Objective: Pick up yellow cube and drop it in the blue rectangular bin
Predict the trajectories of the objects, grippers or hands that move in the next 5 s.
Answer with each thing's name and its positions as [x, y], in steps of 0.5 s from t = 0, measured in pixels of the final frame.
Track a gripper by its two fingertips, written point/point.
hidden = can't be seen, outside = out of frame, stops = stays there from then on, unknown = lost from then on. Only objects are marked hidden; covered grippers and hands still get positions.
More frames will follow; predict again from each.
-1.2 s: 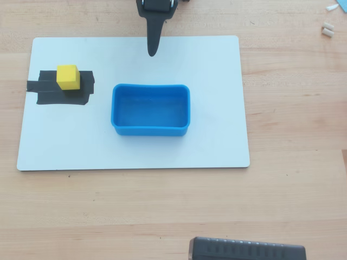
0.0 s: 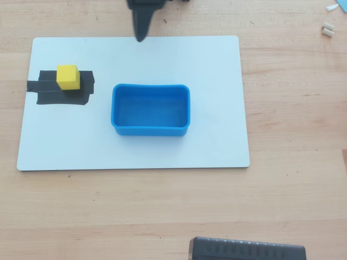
yellow cube: [68, 77] [68, 77] [68, 77] [68, 77] [68, 77] [68, 75] [77, 70] [107, 70] [137, 87] [145, 105] [150, 115]
gripper: [140, 39]/[140, 39] [88, 40]/[88, 40] [68, 55]/[68, 55] [62, 59]/[56, 87] [69, 63]/[62, 90] [77, 68]/[72, 92] [86, 63]/[82, 78] [111, 57]/[107, 74] [144, 85]/[142, 102] [149, 92]/[147, 114] [151, 54]/[151, 54]

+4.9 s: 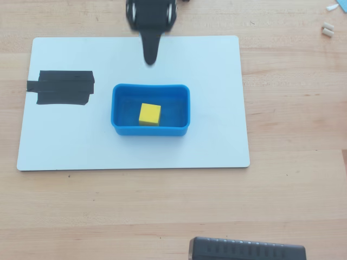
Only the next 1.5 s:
gripper: [152, 60]/[151, 62] [154, 58]/[154, 58] [154, 59]/[154, 59] [147, 57]/[147, 57]

